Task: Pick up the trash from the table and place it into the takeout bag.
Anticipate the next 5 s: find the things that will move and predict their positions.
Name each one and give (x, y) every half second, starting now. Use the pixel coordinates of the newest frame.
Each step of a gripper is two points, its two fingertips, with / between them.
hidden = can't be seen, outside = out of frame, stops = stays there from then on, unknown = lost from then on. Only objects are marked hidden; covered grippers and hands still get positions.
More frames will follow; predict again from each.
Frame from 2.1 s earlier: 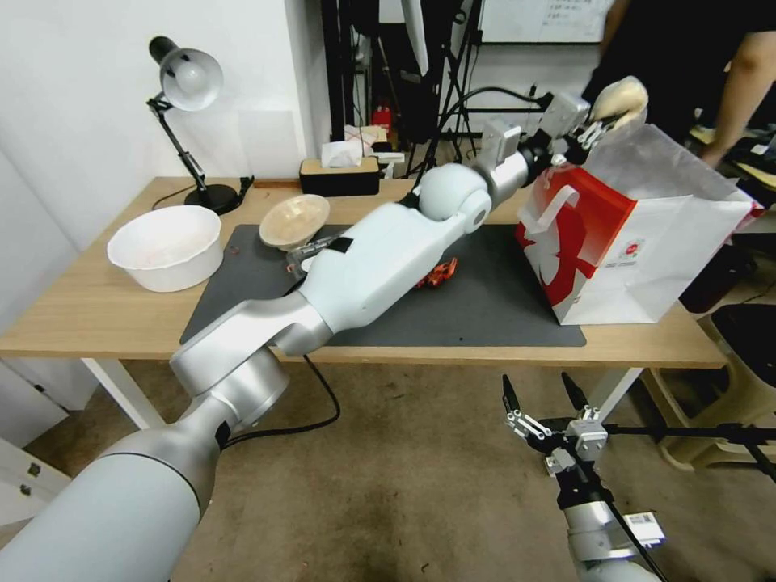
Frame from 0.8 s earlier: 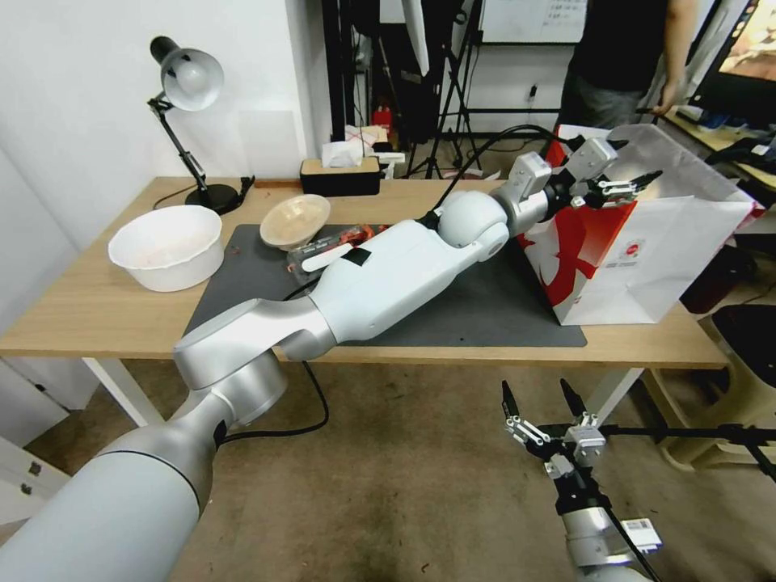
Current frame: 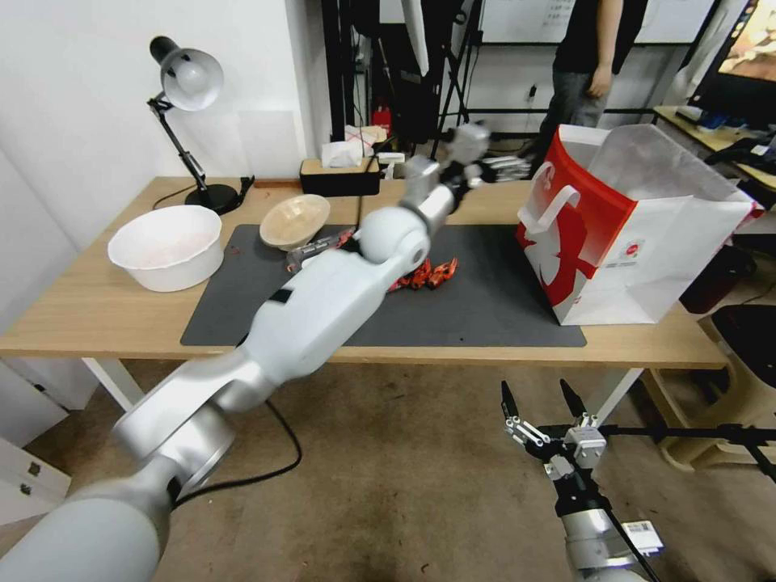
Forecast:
beige paper bowl: (295, 222) (295, 222) (295, 222) (295, 222) (295, 222) (295, 222) (295, 222) (295, 222) (296, 221) (298, 220) (297, 190)
robot's left gripper: (485, 120)/(539, 139) (368, 156)/(420, 162) (313, 203)/(364, 207) (265, 274)/(317, 274) (242, 284)/(296, 282) (235, 299)/(289, 295) (256, 289)/(295, 265) (266, 263)/(297, 234) (275, 248)/(302, 217) (281, 237)/(292, 222) (279, 217)/(279, 217)

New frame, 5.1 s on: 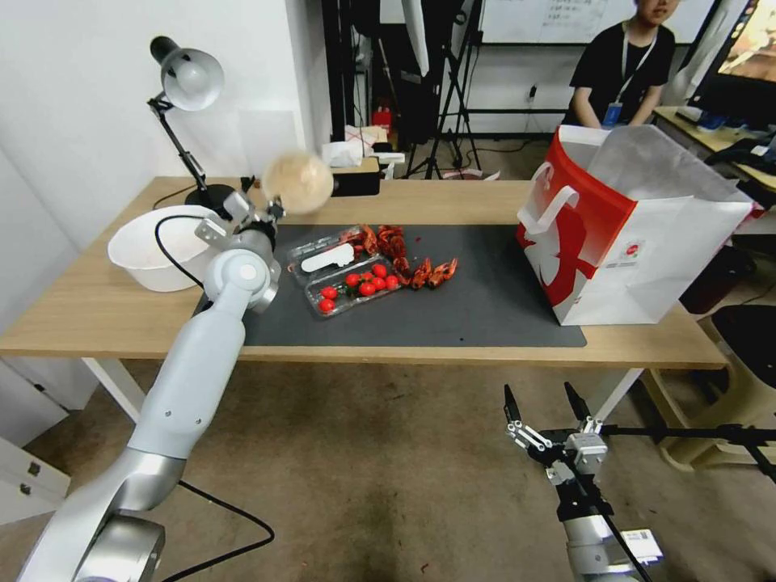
beige paper bowl: (297, 183) (367, 93) (500, 107) (632, 121) (616, 135) hidden hidden hidden hidden hidden hidden
robot's left gripper: (278, 202)/(278, 202) (300, 141)/(300, 141) (441, 102)/(441, 102) (576, 123)/(577, 123) (575, 124)/(583, 131) (542, 116)/(576, 143) (394, 141)/(449, 155) (303, 196)/(356, 194) (254, 253)/(308, 247) (236, 305)/(291, 300) (233, 343)/(289, 343)

